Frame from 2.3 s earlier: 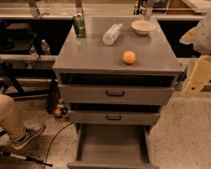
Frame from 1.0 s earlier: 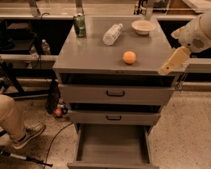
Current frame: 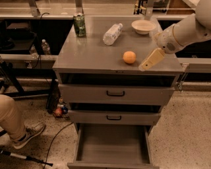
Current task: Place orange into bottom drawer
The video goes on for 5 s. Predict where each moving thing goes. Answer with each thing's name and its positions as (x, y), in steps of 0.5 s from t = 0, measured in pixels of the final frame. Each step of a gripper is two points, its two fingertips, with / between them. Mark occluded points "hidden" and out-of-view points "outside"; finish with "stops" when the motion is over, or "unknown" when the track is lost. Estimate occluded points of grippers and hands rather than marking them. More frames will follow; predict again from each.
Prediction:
orange: (129, 57) (129, 57) (129, 57) (129, 57) (129, 57) (129, 57) (127, 57) (132, 54) (133, 56) (134, 63) (136, 80)
robot gripper: (141, 68)/(154, 37) (135, 68)/(146, 38) (132, 67)/(142, 39) (130, 69)/(141, 41) (128, 67)/(137, 46) (128, 65)/(133, 51) (126, 64)/(129, 53) (130, 61)/(133, 50) (132, 63)/(135, 51) (132, 70)/(135, 59) (135, 88)/(137, 76)

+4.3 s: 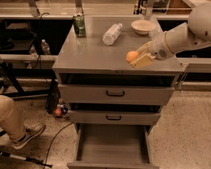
orange: (133, 58) (135, 75) (137, 92) (138, 104) (131, 114) (123, 128) (120, 132) (119, 134) (116, 137) (114, 141) (112, 143)
robot gripper: (132, 65)/(135, 53) (134, 82)/(136, 70) (136, 99)/(138, 87) (137, 111)/(139, 99) (131, 122)/(132, 109) (122, 135)/(124, 123) (120, 139)/(121, 127) (118, 140)/(120, 129) (115, 144)/(117, 133) (112, 147)/(114, 138) (110, 149)/(113, 139)

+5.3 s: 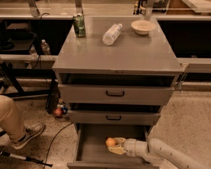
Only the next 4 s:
orange: (111, 143) (107, 141) (103, 141) (101, 141) (100, 143) (96, 143) (94, 144) (91, 148) (89, 152)
robot gripper: (109, 149)/(112, 139) (105, 147)/(108, 138) (102, 146)/(105, 138) (99, 147)/(103, 138) (98, 148)/(101, 140) (94, 149)/(97, 140) (92, 149)/(95, 141) (93, 152)/(104, 136) (99, 152)/(113, 134)

